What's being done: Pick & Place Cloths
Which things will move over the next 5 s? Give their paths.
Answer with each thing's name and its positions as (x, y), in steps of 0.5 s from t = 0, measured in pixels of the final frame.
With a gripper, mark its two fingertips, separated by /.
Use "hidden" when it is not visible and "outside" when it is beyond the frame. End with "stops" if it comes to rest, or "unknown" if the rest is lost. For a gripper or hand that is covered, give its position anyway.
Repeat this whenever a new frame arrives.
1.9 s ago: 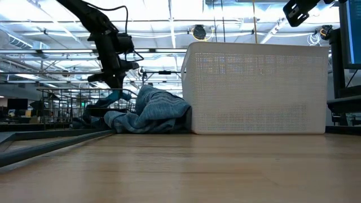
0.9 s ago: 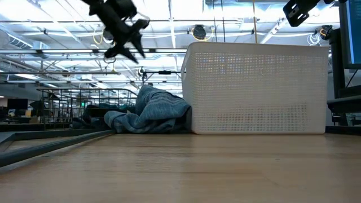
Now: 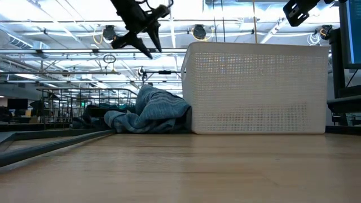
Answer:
blue-gray striped cloth: (151, 113) (151, 113) (151, 113) (151, 113) (151, 113) (151, 113) (157, 101) (150, 58) (152, 16) hidden hidden
robot's left gripper: (152, 58)/(161, 52) (152, 78)/(161, 74) (151, 81)/(165, 76) (146, 94)/(167, 89) (151, 109)/(172, 103) (157, 109)/(165, 107) (161, 86)/(161, 85) (154, 38)/(154, 38) outside outside outside

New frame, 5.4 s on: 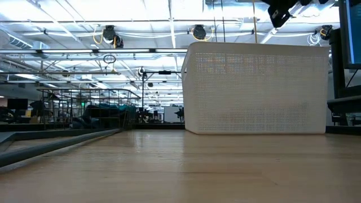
blue-gray striped cloth: hidden hidden (179, 2) (182, 6) (208, 13) (229, 26) (232, 55) hidden hidden hidden hidden
robot's left gripper: outside outside outside outside outside outside (231, 26)/(231, 26) (241, 48)/(242, 47) (252, 39)/(258, 27) outside outside
robot's right gripper: outside outside outside outside outside outside/(293, 5) outside/(307, 7) outside/(307, 6) outside/(309, 11) (329, 2)/(313, 13) (339, 8)/(321, 20)

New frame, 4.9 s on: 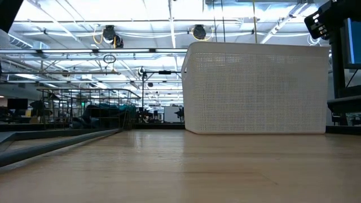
robot's left gripper: outside outside outside (229, 10)/outside outside (120, 24)/(120, 6) (109, 23)/(101, 3) (91, 26)/(76, 8) (85, 37)/(66, 22) (85, 46)/(68, 31) (85, 46)/(68, 30)
robot's right gripper: (339, 8)/(321, 19) (342, 11)/(324, 23) (354, 5)/(332, 18) (359, 37)/(336, 49) outside/(339, 37) outside/(352, 62) outside/(351, 83) outside/(344, 58) (353, 50)/(332, 60) stops

